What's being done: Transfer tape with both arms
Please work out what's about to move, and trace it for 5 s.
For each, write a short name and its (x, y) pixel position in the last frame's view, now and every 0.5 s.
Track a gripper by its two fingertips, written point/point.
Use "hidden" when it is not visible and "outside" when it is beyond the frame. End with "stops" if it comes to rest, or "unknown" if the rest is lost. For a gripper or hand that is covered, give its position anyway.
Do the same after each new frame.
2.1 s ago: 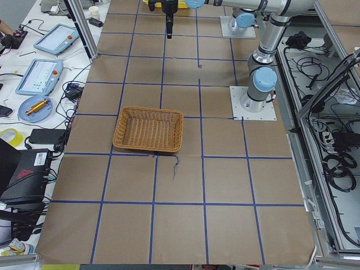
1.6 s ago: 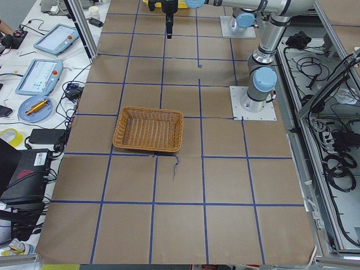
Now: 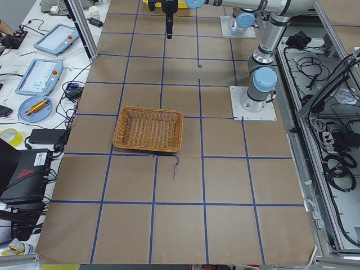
robot's right gripper: outside outside outside outside outside outside outside outside outside (167, 25)/(167, 23) (165, 46)/(165, 45)

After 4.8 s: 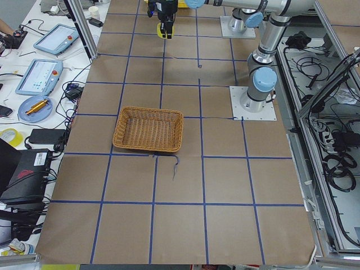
yellow tape roll: (165, 30) (164, 48) (164, 54) (164, 55) (164, 55) (164, 55) (164, 55) (162, 52) (160, 53) (158, 74) (157, 99)
robot's left gripper: (169, 39)/(170, 28) (169, 39)/(170, 28) (169, 39)/(170, 28) (167, 44)/(167, 32) (166, 59)/(163, 48) (168, 61)/(164, 51) (169, 62)/(166, 56) (166, 59)/(165, 57) (160, 60)/(160, 58) (155, 82)/(156, 80) (149, 116)/(151, 113)
robot's right gripper: (165, 39)/(166, 37) (163, 56)/(164, 54) (163, 61)/(164, 58) (159, 45)/(162, 38) (164, 12)/(165, 5) outside outside stops

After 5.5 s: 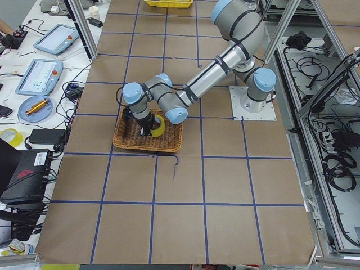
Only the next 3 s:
robot's left gripper: (151, 136)/(152, 132) (152, 138)/(155, 131) (155, 107)/(161, 94) (166, 57)/(168, 45) (175, 37)/(175, 27) (173, 37)/(174, 27) (172, 37)/(173, 27)

